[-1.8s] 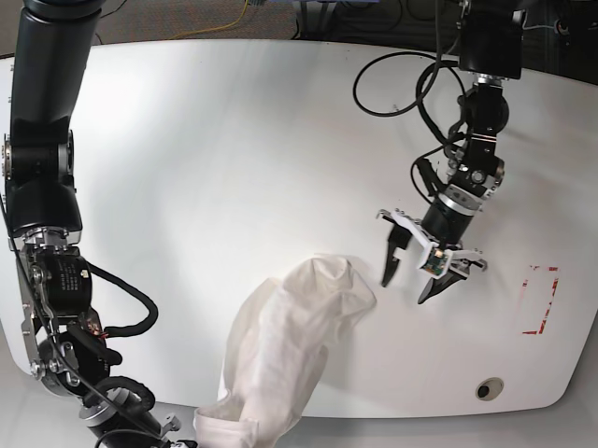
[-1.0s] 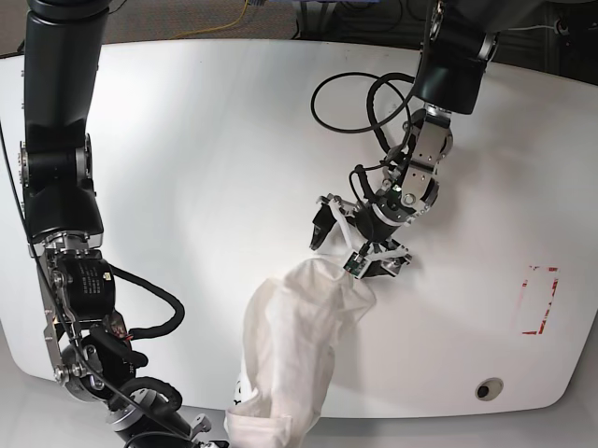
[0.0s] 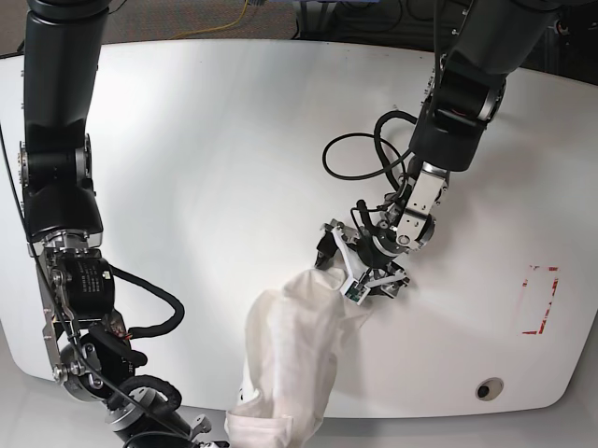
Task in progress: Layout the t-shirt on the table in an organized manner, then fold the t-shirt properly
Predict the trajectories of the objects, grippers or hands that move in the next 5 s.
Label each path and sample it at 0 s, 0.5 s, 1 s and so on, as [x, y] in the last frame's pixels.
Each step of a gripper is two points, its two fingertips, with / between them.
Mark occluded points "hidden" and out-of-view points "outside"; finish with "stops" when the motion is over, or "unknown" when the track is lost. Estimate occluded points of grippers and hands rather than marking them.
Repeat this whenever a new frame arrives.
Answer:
white printed t-shirt: [292, 355] [291, 357] [287, 357] [301, 354] [319, 354] [326, 358] [320, 328] [328, 259] [338, 222] [344, 199] [344, 197]
robot's left gripper: [353, 291]/[318, 268] [333, 281]/[319, 272] [346, 281]/[343, 279] [386, 299]/[383, 297] [445, 326]/[442, 324] [491, 360]/[487, 359] [491, 335]/[487, 333] [491, 270]/[487, 268] [505, 219]/[501, 217] [515, 178]/[490, 157] [538, 196]/[509, 168]
robot's right gripper: outside outside outside outside outside outside [149, 391]/[146, 391] [164, 309]/[161, 308] [166, 237]/[163, 236] [184, 179]/[169, 175] [183, 181]/[157, 172]

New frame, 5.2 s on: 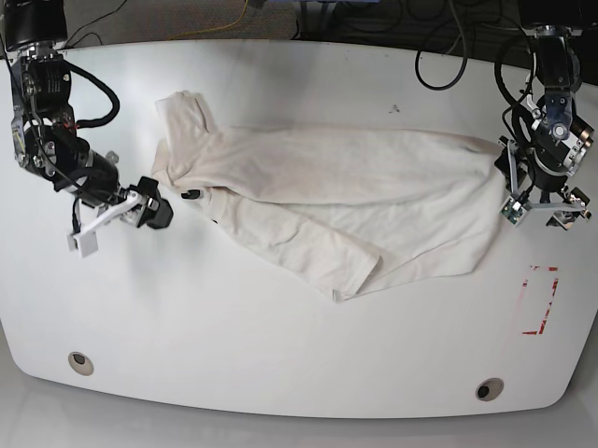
white printed t-shirt: [344, 197] [344, 197] [344, 197] [344, 197] [344, 197] [344, 197] [343, 197] [343, 197] [342, 199] [336, 201] [329, 200]
robot's left gripper: [542, 222]/[512, 195] [525, 274]/[489, 249] [536, 276]/[499, 253] [552, 267]/[515, 247] [556, 267]/[518, 247] [556, 267]/[519, 247] [556, 267]/[519, 247] [556, 267]/[519, 247] [555, 266]/[518, 246] [549, 262]/[505, 239] [525, 254]/[483, 236]
robot's right gripper: [172, 218]/[147, 208] [237, 277]/[208, 275] [261, 280]/[232, 286] [267, 270]/[241, 284] [280, 262]/[253, 276] [295, 252]/[270, 267] [294, 246]/[272, 259] [284, 249]/[282, 250] [289, 261]/[286, 263] [290, 278]/[288, 279] [286, 274]/[283, 276]

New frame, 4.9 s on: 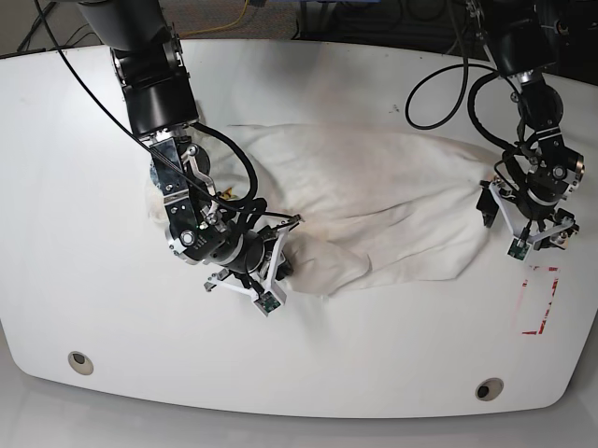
white printed t-shirt: [329, 200] [329, 200] [327, 199] [327, 198] [327, 198] [308, 211] [285, 227] [271, 231] [260, 231] stops
robot's left gripper: [531, 251]/[489, 232] [503, 269]/[461, 255] [501, 254]/[460, 248] [483, 257]/[443, 255] [464, 260]/[449, 258] [465, 267]/[462, 266] [497, 296]/[493, 296] [492, 320]/[489, 319] [494, 302]/[449, 287] [456, 286]/[412, 270] [422, 284]/[380, 273]
robot's right gripper: [286, 274]/[283, 276] [286, 273]/[283, 274] [283, 266]/[280, 268] [285, 266]/[282, 267] [282, 260]/[280, 262] [238, 280]/[235, 281] [189, 300]/[187, 301] [173, 309]/[170, 309] [177, 298]/[175, 299] [182, 293]/[180, 293] [188, 292]/[185, 292]

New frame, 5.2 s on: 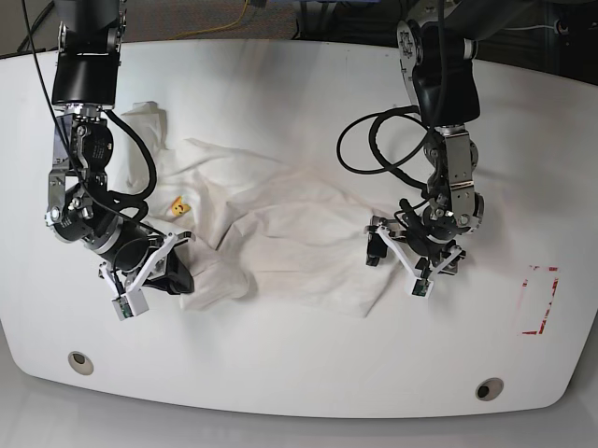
white printed t-shirt: [263, 230] [265, 228] [267, 227] [260, 244] [237, 255] [211, 254] [212, 252] [216, 250] [224, 247] [227, 246] [230, 248]
robot's left gripper: [414, 278]/[373, 268] [404, 273]/[383, 268] [400, 272]/[397, 272] [453, 318]/[449, 317] [487, 344]/[483, 343] [508, 350]/[486, 345] [455, 318]/[409, 309] [383, 295]/[343, 282] [376, 299]/[337, 288] [367, 303]/[329, 291] [350, 290]/[338, 286]
robot's right gripper: [189, 291]/[186, 292] [190, 286]/[187, 287] [190, 282]/[187, 283] [148, 309]/[146, 309] [125, 337]/[123, 337] [122, 335]/[120, 336] [147, 321]/[145, 322] [162, 314]/[160, 315] [188, 302]/[186, 303] [195, 296]/[193, 297] [196, 292]/[194, 293]

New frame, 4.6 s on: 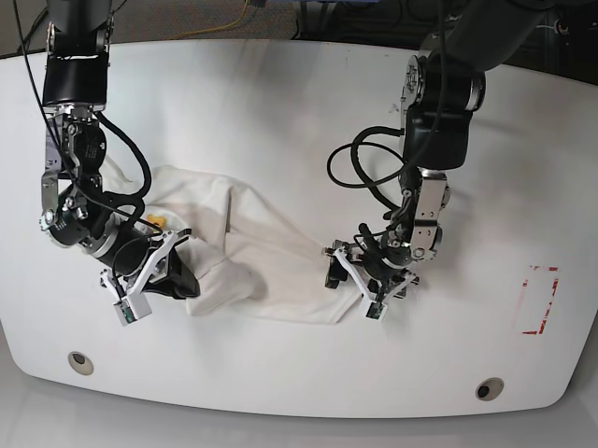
white printed t-shirt: [227, 246] [231, 248] [235, 250] [239, 252] [258, 255] [273, 227] [277, 203] [270, 227] [264, 251] [257, 271] [250, 285]
robot's left gripper: [363, 301]/[331, 291] [349, 290]/[339, 287] [358, 299]/[355, 298] [396, 324]/[393, 324] [446, 309]/[443, 307] [495, 267]/[491, 266] [494, 213]/[491, 212] [498, 214]/[496, 213] [505, 310]/[501, 309] [482, 352]/[479, 350] [476, 373]/[473, 371]
robot's right gripper: [195, 295]/[193, 296] [196, 292]/[194, 293] [196, 293]/[193, 294] [160, 307]/[157, 307] [156, 304]/[153, 305] [148, 276]/[146, 277] [144, 239]/[143, 239] [143, 222]/[141, 223] [126, 286]/[124, 286] [128, 329]/[126, 330] [121, 361]/[119, 362]

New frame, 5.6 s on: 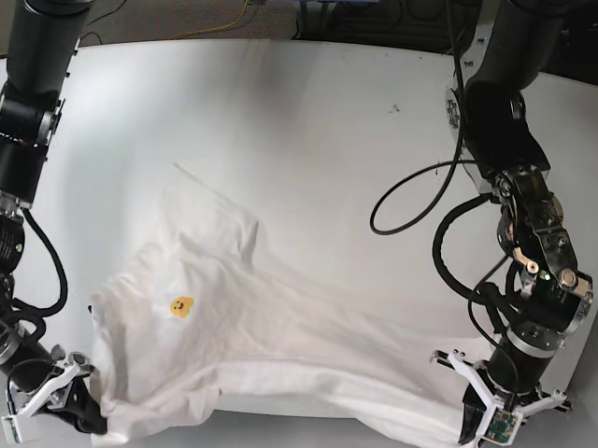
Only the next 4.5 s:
white printed t-shirt: [250, 332] [262, 378] [277, 406] [286, 299] [289, 233] [295, 212] [299, 205] stops
robot's left gripper: [470, 446]/[466, 445] outside outside/[486, 446] [451, 266]/[448, 263] [445, 184]/[442, 182] [498, 170]/[481, 159] [538, 168]/[510, 152] [559, 215]/[529, 200] [540, 254]/[508, 239] [541, 252]/[509, 237]
robot's right gripper: [101, 432]/[99, 432] outside [91, 440]/[89, 440] [141, 265]/[139, 266] [171, 194]/[169, 195] [176, 145]/[160, 151] [179, 114]/[147, 128] [158, 145]/[122, 160] [203, 202]/[167, 217] [224, 186]/[189, 199]

